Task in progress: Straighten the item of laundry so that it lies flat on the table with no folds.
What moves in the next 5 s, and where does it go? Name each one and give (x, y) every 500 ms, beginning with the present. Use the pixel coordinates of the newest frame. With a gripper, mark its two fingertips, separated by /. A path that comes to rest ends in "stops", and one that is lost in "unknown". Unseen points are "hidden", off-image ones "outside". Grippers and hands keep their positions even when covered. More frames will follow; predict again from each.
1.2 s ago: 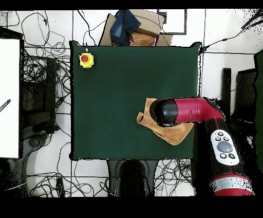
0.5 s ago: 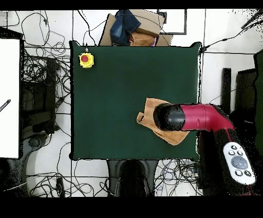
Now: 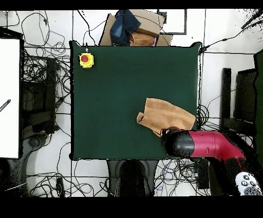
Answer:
gripper: (170, 131)/(179, 131) (167, 134)/(175, 133) (159, 136)/(167, 134) (154, 139)/(162, 137) (153, 138)/(160, 136) (153, 137)/(160, 135) (156, 134)/(163, 132) (160, 132)/(167, 130) (159, 130)/(166, 128) (159, 130)/(166, 128) (160, 132)/(167, 130)

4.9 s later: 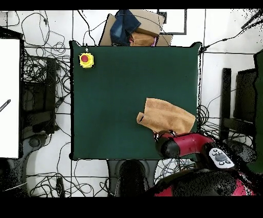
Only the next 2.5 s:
gripper: (159, 132)/(166, 130) (162, 134)/(169, 132) (165, 139)/(172, 137) (164, 145)/(171, 143) stops

